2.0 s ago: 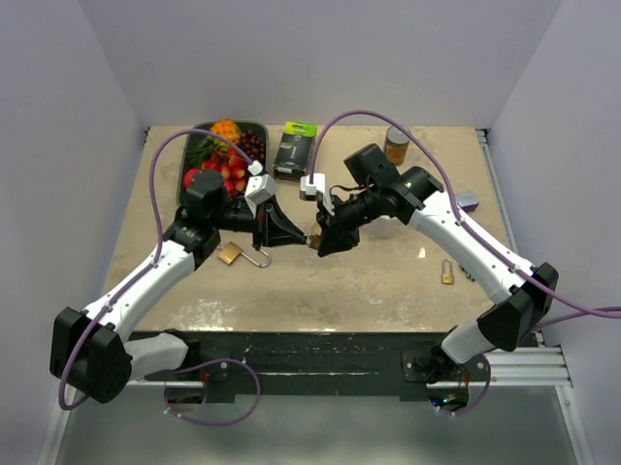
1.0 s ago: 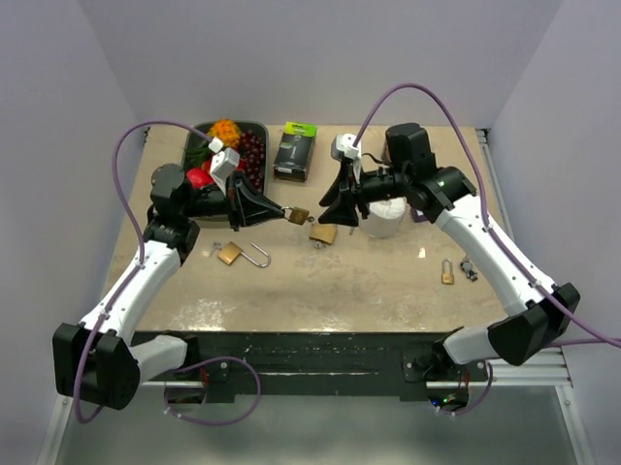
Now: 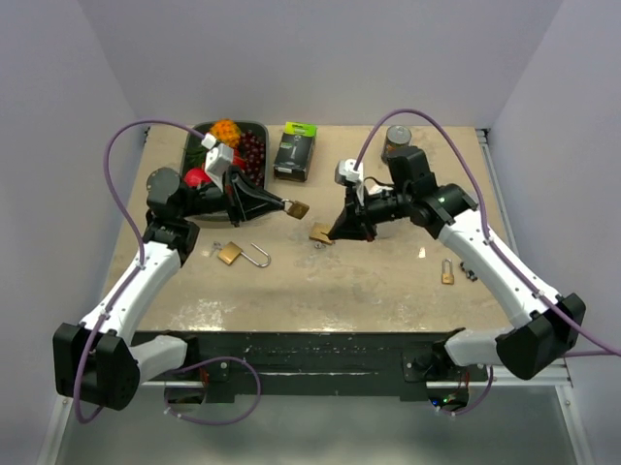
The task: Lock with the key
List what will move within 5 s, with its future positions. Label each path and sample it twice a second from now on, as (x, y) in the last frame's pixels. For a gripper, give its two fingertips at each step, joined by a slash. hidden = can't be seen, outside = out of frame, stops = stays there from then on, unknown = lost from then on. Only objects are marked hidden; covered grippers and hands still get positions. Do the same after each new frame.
small brass padlock: (296, 208) (291, 214) (288, 222) (286, 228) (286, 233) (315, 250) hidden hidden hidden hidden (404, 269)
robot's left gripper: (284, 203)/(284, 203) (282, 206)/(282, 206) (280, 218)/(280, 218) (278, 223)/(278, 224) (279, 228)/(279, 229) (309, 246)/(309, 246) (316, 234)/(316, 234) (317, 234)/(317, 234) (317, 232)/(318, 232) (283, 198)/(297, 201) (271, 195)/(286, 198)
robot's right gripper: (329, 235)/(329, 235) (384, 227)/(384, 227) (426, 271)/(427, 271) (423, 274)/(423, 274) (417, 281)/(429, 271) (371, 236)/(388, 215) (321, 253)/(334, 227) (316, 247)/(327, 227) (319, 242)/(325, 231) (356, 251)/(366, 244) (396, 262)/(408, 262)

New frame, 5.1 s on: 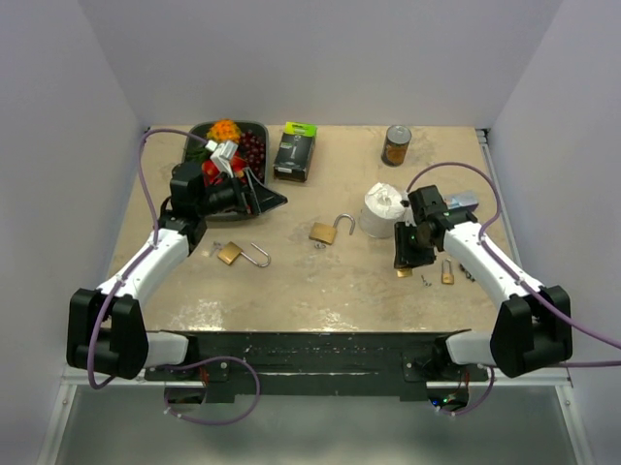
robot's left gripper: (270, 196)/(286, 198) (270, 197)/(286, 199) (270, 198)/(286, 199) (270, 200)/(286, 202) (258, 196)/(278, 206) (234, 180)/(247, 209) (231, 212)/(218, 240) (243, 243)/(223, 264) (242, 245)/(226, 262) (240, 253)/(228, 269) (240, 255)/(229, 272)
robot's right gripper: (397, 266)/(409, 266) (402, 277)/(415, 277) (400, 277)/(412, 278) (395, 273)/(414, 274) (392, 268)/(420, 271) (393, 241)/(426, 241) (396, 200)/(429, 189) (391, 192)/(423, 178) stops

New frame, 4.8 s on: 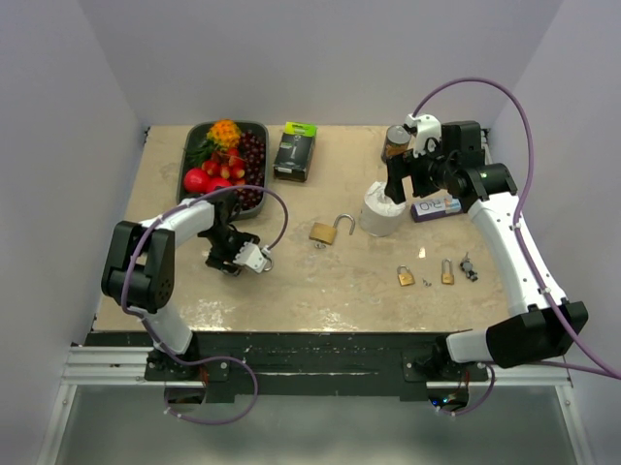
long-shackle brass padlock: (244, 260) (252, 256) (286, 211) (289, 183) (291, 175) (294, 167) (295, 161) (293, 160) (297, 165) (309, 175) (316, 202)
silver keys on a ring: hidden hidden (267, 241) (292, 217) hidden hidden hidden hidden hidden hidden hidden
robot's left gripper: (240, 254)/(227, 273) (248, 254)/(239, 270) (276, 219)/(284, 232) (287, 194)/(298, 189) (293, 182)/(300, 171) (296, 176)/(303, 164) (297, 171)/(303, 160) (298, 170)/(303, 158) (300, 174)/(305, 163) (289, 177)/(297, 160) (251, 180)/(263, 210)
robot's right gripper: (387, 191)/(418, 178) (385, 190)/(416, 178) (372, 195)/(400, 190) (334, 196)/(360, 188) (303, 198)/(327, 183) (291, 194)/(313, 180) (293, 176)/(305, 169) (295, 171)/(300, 168) (300, 176)/(305, 173) (319, 181)/(325, 178) (324, 218)/(327, 213)

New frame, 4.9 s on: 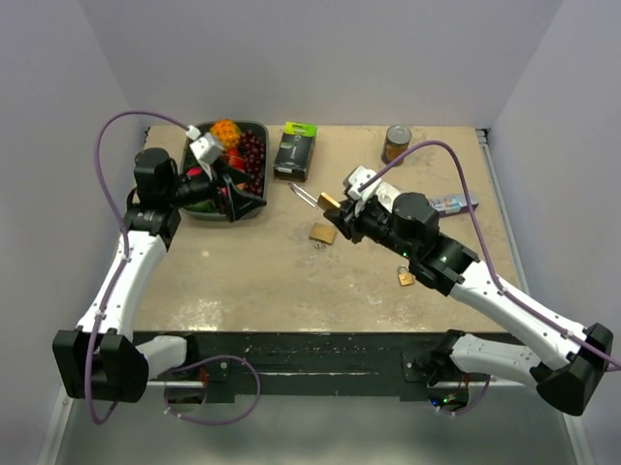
long-shackle brass padlock: (317, 198) (304, 237) (300, 237) (302, 233) (302, 232) (302, 231) (303, 227) stops
robot's left gripper: (251, 177)/(265, 200) (279, 222)/(276, 255) (284, 225)/(284, 243) (285, 237)/(285, 239) (285, 237)/(285, 239) (286, 231)/(286, 232) (287, 230)/(287, 232) (286, 224)/(286, 226) (286, 224)/(286, 226) (286, 226)/(286, 228) (293, 229)/(293, 231)
robot's right gripper: (325, 212)/(329, 207) (317, 245)/(319, 240) (313, 244)/(315, 238) (313, 239)/(314, 233) (316, 226)/(334, 195) (322, 242)/(333, 204) (319, 251)/(323, 215) (313, 247)/(314, 224) (307, 239)/(307, 229) (305, 240)/(305, 233) (304, 244)/(304, 237)

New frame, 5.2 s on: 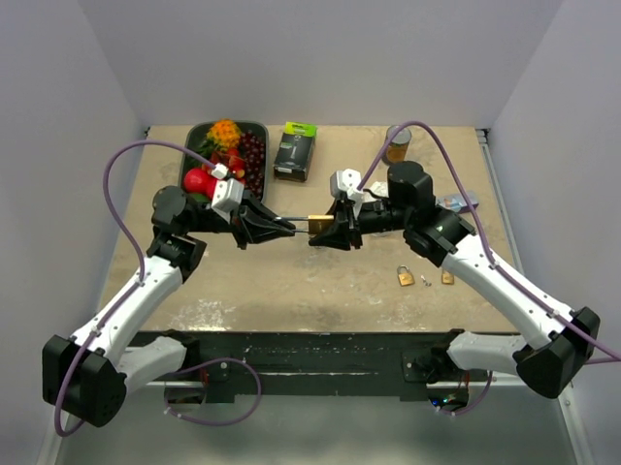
long-shackle brass padlock: (307, 225) (309, 226) (302, 237) (302, 241) (302, 240) (294, 228) (292, 224) (291, 225) (290, 224) (294, 229) (311, 245)
silver keys on a ring: hidden hidden (333, 239) (334, 245) (337, 249) hidden hidden (385, 286) stops
robot's left gripper: (298, 230)/(297, 232) (304, 231)/(304, 234) (292, 240)/(292, 242) (292, 243)/(292, 245) (292, 244)/(292, 246) (283, 230)/(283, 232) (283, 229)/(283, 231) (282, 230)/(282, 232) (281, 230)/(282, 231) (283, 234)/(283, 236) (301, 257)/(301, 258)
robot's right gripper: (304, 243)/(304, 237) (304, 244)/(304, 238) (328, 253)/(331, 225) (332, 250)/(334, 232) (335, 245)/(335, 242) (362, 251)/(364, 248) (375, 279)/(378, 278) (381, 284)/(385, 284) (383, 280)/(388, 280) (364, 255)/(385, 250) (356, 231)/(378, 199)

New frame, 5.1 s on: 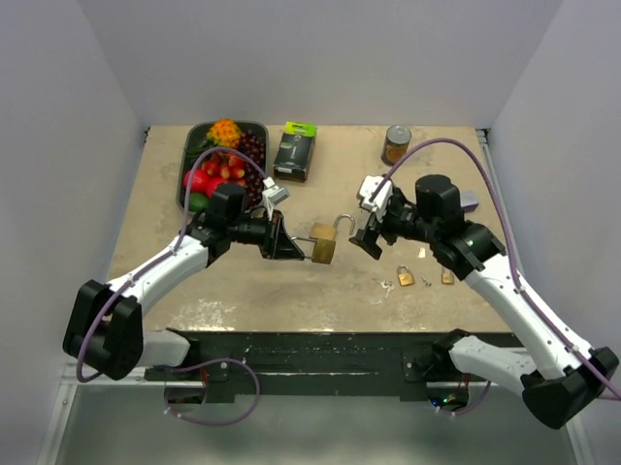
long-shackle brass padlock: (315, 250) (317, 245) hidden hidden hidden hidden hidden (356, 279) stops
robot's left gripper: (304, 255)/(304, 255) (310, 250)/(310, 251) (310, 250)/(311, 251) (312, 250)/(312, 250) (284, 221)/(298, 230) (269, 221)/(288, 225) (268, 222)/(287, 226) (259, 222)/(279, 224) (258, 227)/(279, 230) (254, 216)/(277, 221) (240, 203)/(264, 206)
robot's right gripper: (349, 239)/(364, 203) (324, 268)/(326, 231) (321, 259)/(324, 228) (323, 255)/(326, 232) (335, 273)/(348, 255) (357, 285)/(378, 282) (353, 288)/(373, 287) (343, 283)/(363, 283) (341, 281)/(369, 284) (326, 251)/(356, 252) (309, 231)/(340, 230)

